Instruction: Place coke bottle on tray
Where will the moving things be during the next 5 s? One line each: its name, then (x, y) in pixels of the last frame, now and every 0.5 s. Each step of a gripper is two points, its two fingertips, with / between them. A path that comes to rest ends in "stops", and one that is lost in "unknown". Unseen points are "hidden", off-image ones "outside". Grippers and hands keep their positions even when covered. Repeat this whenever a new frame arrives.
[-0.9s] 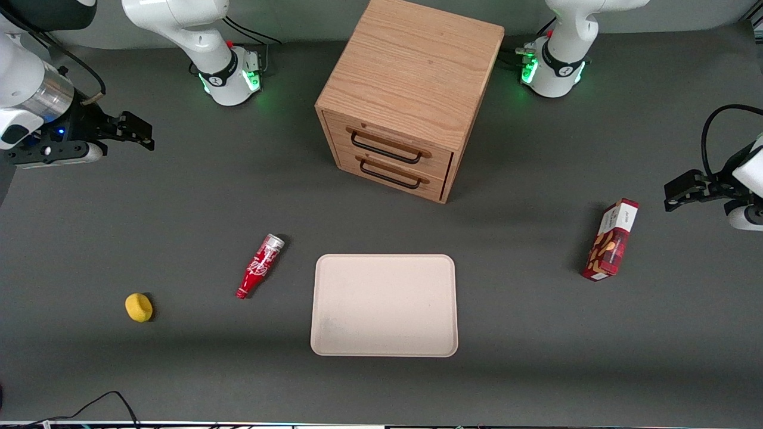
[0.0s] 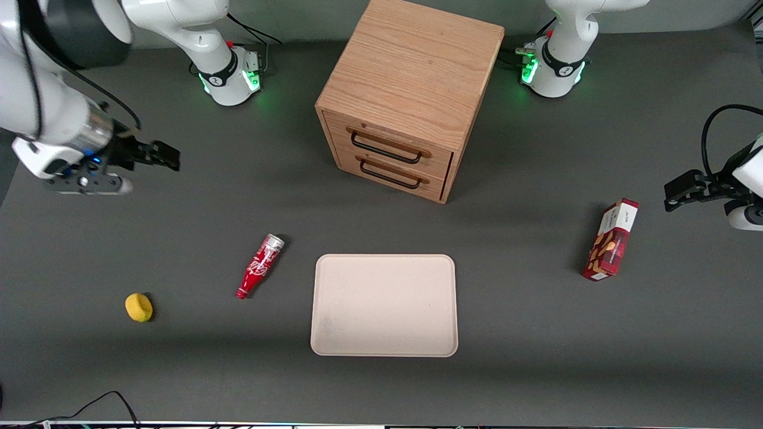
red coke bottle: (261, 265) (261, 265) (261, 265) (261, 265) (261, 265) (261, 265) (256, 262) (216, 235) (186, 208) (234, 232) (304, 273)
gripper: (134, 166)/(176, 167) (204, 216)/(236, 231) (232, 243)/(257, 261) (241, 250)/(265, 269) (246, 252)/(270, 271) (251, 255)/(268, 268) (250, 257)/(264, 268) (215, 228)/(232, 240) (164, 190)/(186, 203) (221, 221)/(242, 231) (289, 267)/(310, 271)

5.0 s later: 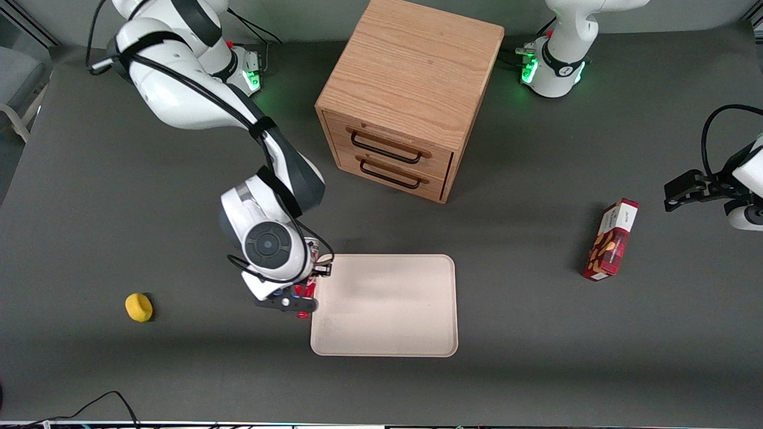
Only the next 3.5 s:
red coke bottle: (308, 275) (329, 296) (328, 301) stops
gripper: (293, 269)/(313, 272) (317, 292)/(336, 291) (318, 299)/(336, 299) (313, 300)/(338, 301) (305, 298)/(338, 301) (266, 267)/(302, 270) (190, 209)/(229, 210) (140, 167)/(181, 167)

